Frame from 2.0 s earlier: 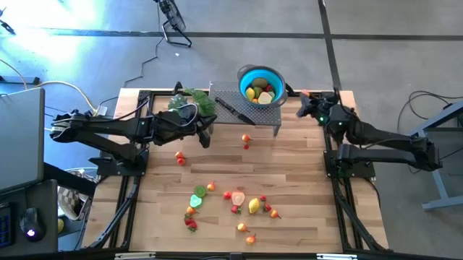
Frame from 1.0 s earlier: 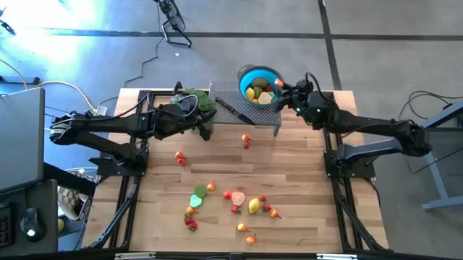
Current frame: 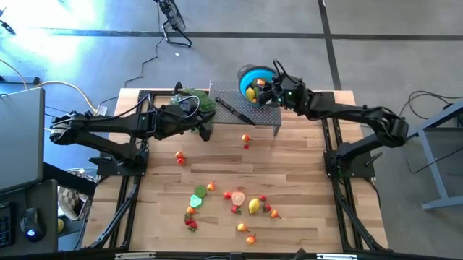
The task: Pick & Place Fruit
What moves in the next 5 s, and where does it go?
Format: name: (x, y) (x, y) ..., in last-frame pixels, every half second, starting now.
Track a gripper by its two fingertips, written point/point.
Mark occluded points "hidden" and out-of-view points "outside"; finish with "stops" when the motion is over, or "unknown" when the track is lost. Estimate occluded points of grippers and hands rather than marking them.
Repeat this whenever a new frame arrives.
orange-red cherry: (260, 82) (265, 82) (265, 86) (264, 84) (260, 94) (257, 100) (256, 99) stops
robot's left gripper: (215, 111)/(215, 112) (214, 106)/(214, 106) (213, 102)/(213, 103) (213, 102)/(213, 102) (213, 102)/(213, 102) (213, 104)/(213, 104) (214, 105)/(215, 106) (215, 111)/(215, 111) (211, 133)/(211, 133) (200, 153)/(200, 153) (180, 156)/(180, 156)
robot's right gripper: (256, 84)/(260, 82) (260, 83)/(263, 82) (261, 87)/(265, 85) (260, 84)/(263, 82) (258, 85)/(264, 82) (261, 80)/(267, 75) (266, 81)/(269, 77) (270, 88)/(271, 87) (273, 92)/(274, 92) stops

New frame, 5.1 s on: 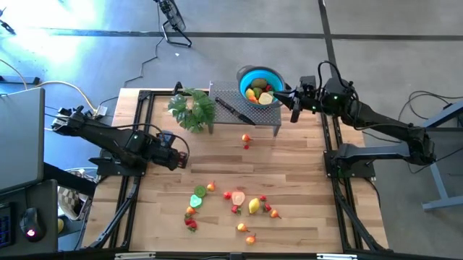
robot's left gripper: (177, 155)/(177, 156) (178, 157)/(178, 157) (175, 158)/(180, 159) (171, 158)/(185, 161) (173, 159)/(187, 160) (174, 165)/(188, 165) (170, 161)/(184, 160) (174, 162)/(187, 160) (175, 164)/(188, 162) stops

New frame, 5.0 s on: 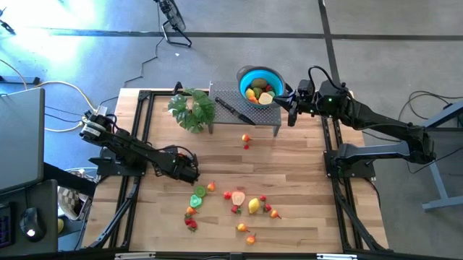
orange-red cherry: hidden hidden hidden hidden hidden hidden hidden hidden (192, 154) (195, 132) (194, 125)
robot's left gripper: (178, 164)/(184, 162) (178, 164)/(184, 162) (178, 165)/(183, 164) (179, 167)/(184, 166) (183, 166)/(188, 166) (189, 165)/(194, 165) (195, 164)/(200, 165) (193, 161)/(198, 162) (192, 156)/(195, 157) (199, 134)/(200, 136) (198, 123)/(198, 126)

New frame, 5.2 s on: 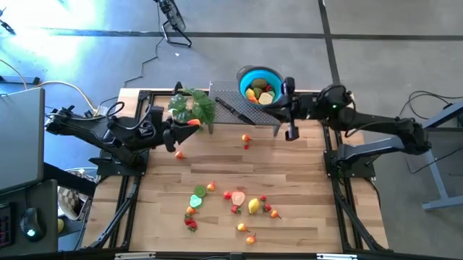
orange-red cherry: (194, 123) (201, 123) (204, 120) (210, 115) (219, 115) (227, 118) (230, 120) (233, 122) stops
robot's left gripper: (199, 124)/(199, 126) (206, 125)/(207, 127) (207, 122)/(208, 124) (216, 115)/(217, 116) (223, 118)/(225, 119) (230, 119)/(232, 120) (235, 122)/(236, 123) (238, 125)/(240, 126) stops
robot's right gripper: (261, 109)/(261, 108) (249, 110)/(249, 110) (240, 116)/(240, 116) (237, 125)/(237, 113) (234, 129)/(235, 108) (234, 133)/(233, 113) (234, 135)/(233, 114) (232, 137)/(231, 119) (231, 131)/(231, 117) stops

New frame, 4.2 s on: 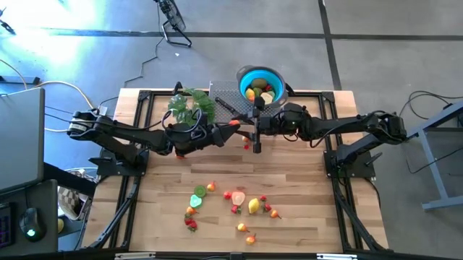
orange-red cherry: (234, 123) (234, 123) (234, 123) (239, 117) (250, 103) (259, 90) (264, 87) stops
robot's left gripper: (239, 126)/(240, 127) (239, 126)/(240, 127) (238, 125)/(242, 129) (222, 116)/(226, 122) (203, 110)/(205, 114) (198, 113)/(198, 113) (199, 120)/(199, 120) stops
robot's right gripper: (231, 129)/(231, 119) (231, 128)/(231, 121) (231, 127)/(231, 121) (235, 119)/(236, 113) (248, 102)/(251, 97) (256, 90)/(259, 85) (261, 89)/(264, 86) (265, 88)/(268, 85) (263, 88)/(269, 81) (263, 88)/(264, 84) (267, 97)/(267, 95)

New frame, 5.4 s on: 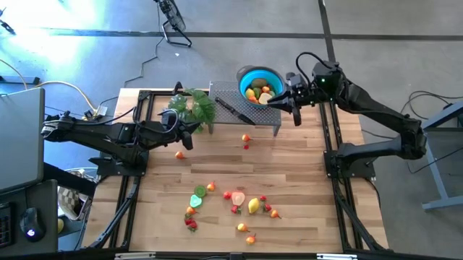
robot's left gripper: (200, 123)/(200, 123) (200, 123)/(200, 123) (200, 123)/(200, 123) (200, 129)/(200, 129) (201, 134)/(201, 134) (192, 138)/(192, 138) stops
robot's right gripper: (267, 104)/(267, 102) (266, 109)/(266, 107) (264, 113)/(264, 111) (260, 126)/(260, 123) (261, 143)/(261, 141) (262, 154)/(261, 151) (250, 166)/(250, 163) (242, 171)/(242, 169) (248, 183)/(248, 182) (248, 189)/(248, 189) (248, 191)/(248, 186)

